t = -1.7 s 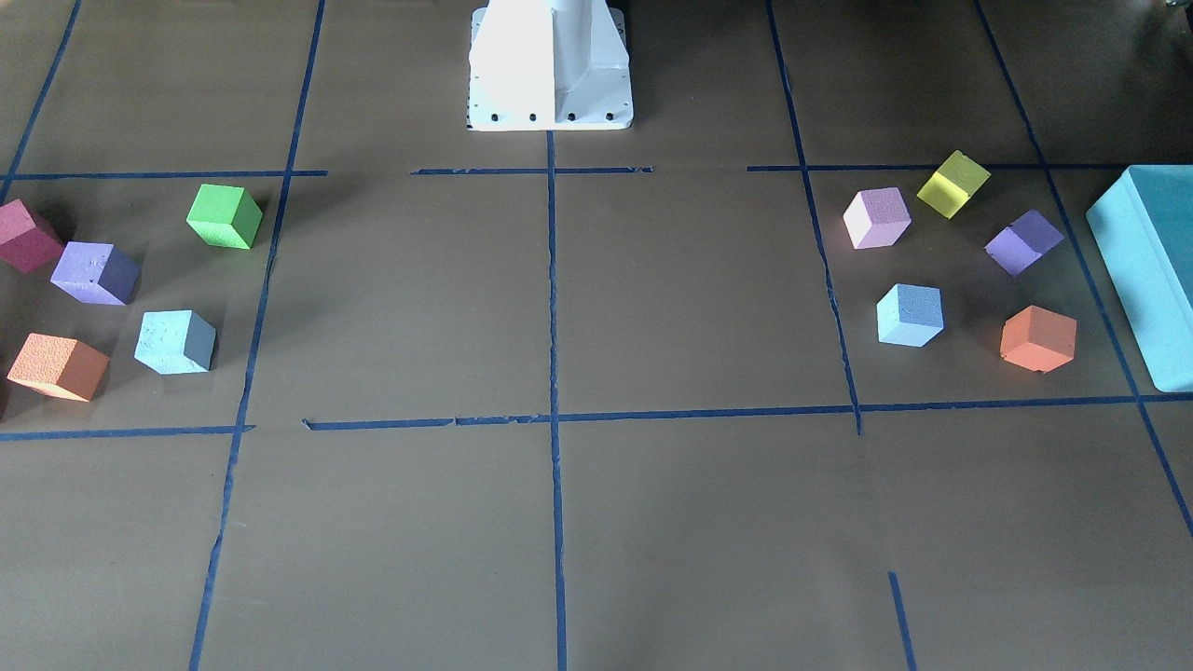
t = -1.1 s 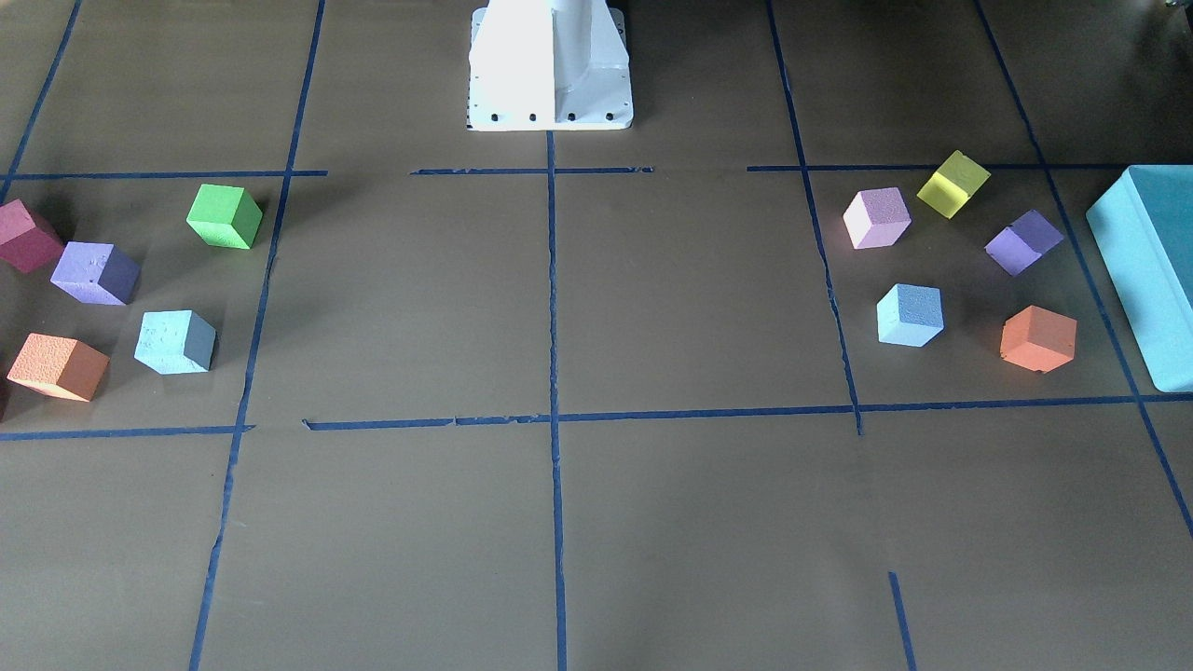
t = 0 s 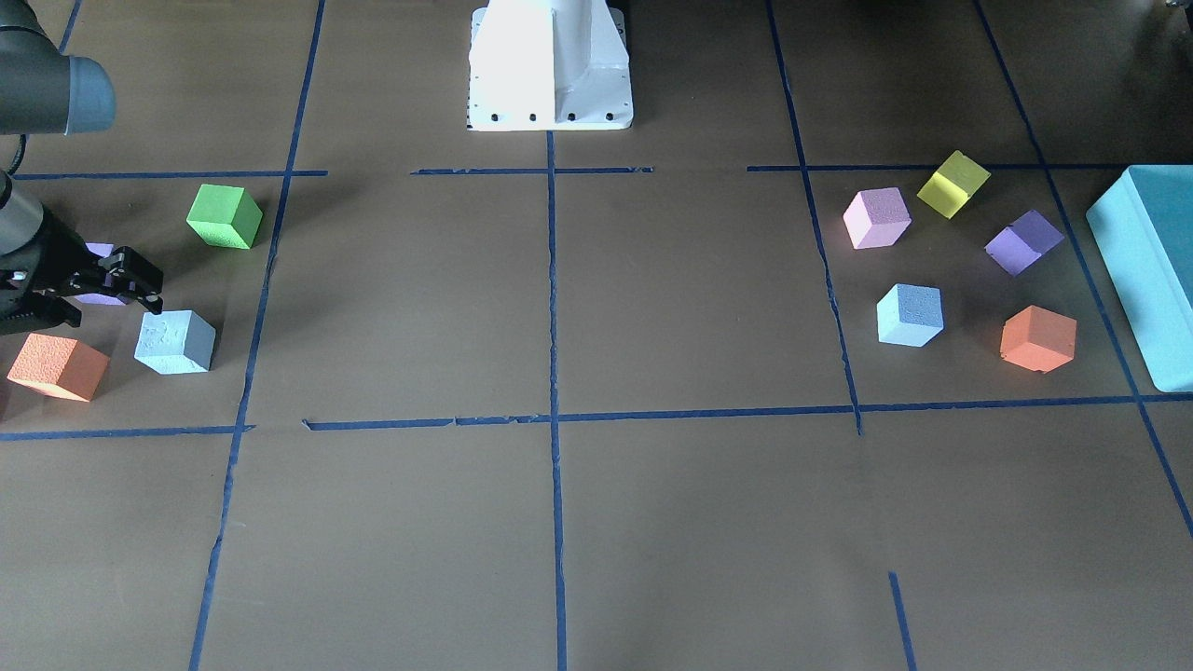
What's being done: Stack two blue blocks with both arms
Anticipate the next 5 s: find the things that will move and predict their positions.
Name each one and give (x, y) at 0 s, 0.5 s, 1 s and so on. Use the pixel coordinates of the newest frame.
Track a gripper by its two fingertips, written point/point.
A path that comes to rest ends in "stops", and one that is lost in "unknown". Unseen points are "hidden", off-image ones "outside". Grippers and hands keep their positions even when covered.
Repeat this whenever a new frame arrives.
light blue block: (175, 341) (175, 341) (175, 341) (175, 341) (175, 341) (327, 326) (505, 309) (536, 305) (551, 302) stops
robot's right gripper: (156, 310)/(80, 322) (188, 320)/(115, 333) (193, 323)/(120, 335) (206, 331)/(134, 343) (212, 339)/(147, 349) (276, 343)/(233, 352) (520, 314)/(481, 317) (589, 296)/(551, 295) (579, 299)/(541, 299) (587, 299)/(524, 299) (491, 297)/(412, 303)

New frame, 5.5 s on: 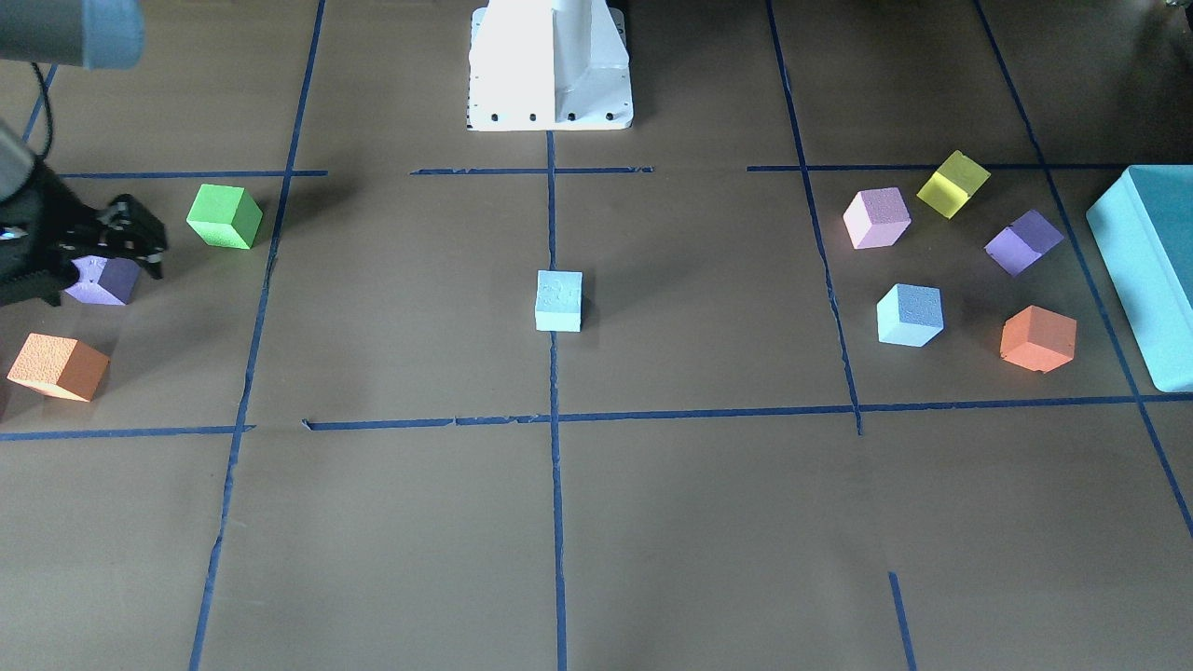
light blue block: (910, 315) (910, 315) (910, 315) (910, 315) (910, 315) (909, 315) (863, 311) (818, 307) (750, 299) (664, 286) (577, 273)
robot's left gripper: outside (1149, 248)/(1082, 232) (1035, 270)/(970, 263) (960, 294)/(896, 289) (944, 304)/(881, 293) (947, 314)/(885, 304) (930, 324)/(871, 317) (887, 323)/(848, 318) (708, 290)/(666, 287) (589, 282)/(548, 282) (578, 277)/(539, 277)
robot's right gripper: (148, 271)/(54, 296) outside outside stops

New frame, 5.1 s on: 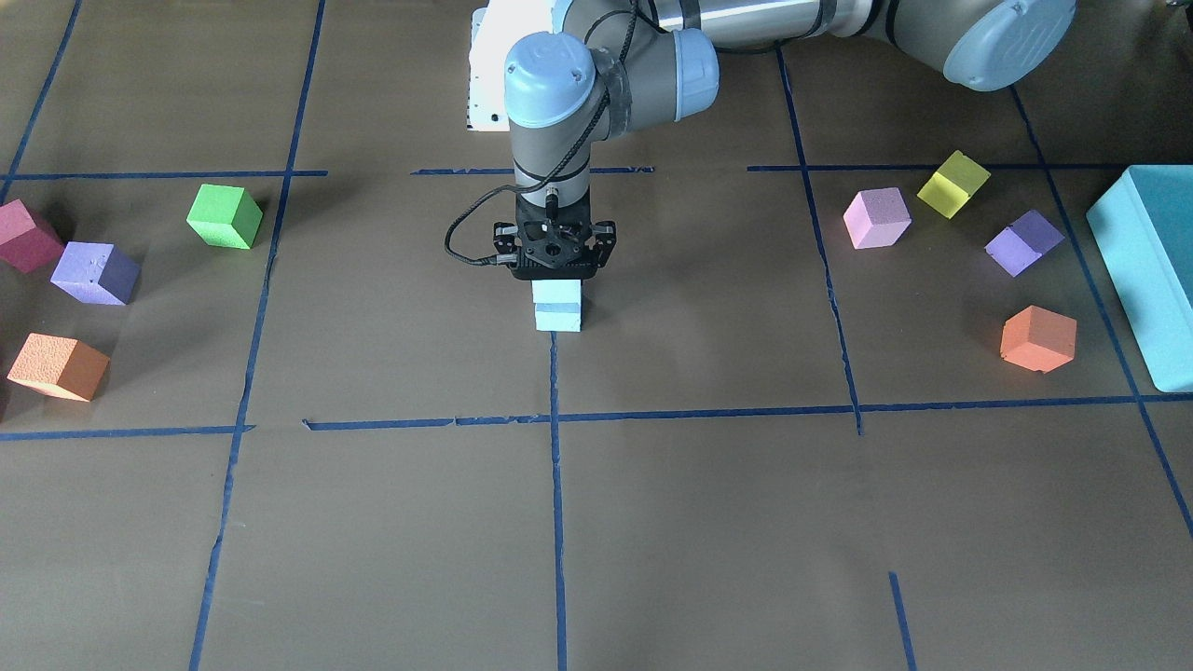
robot's left gripper: (578, 276)/(539, 276) (579, 278)/(539, 278) (578, 284)/(539, 283) (587, 285)/(535, 285) (628, 280)/(557, 278) (886, 278)/(814, 261) outside/(1147, 227) outside outside stops

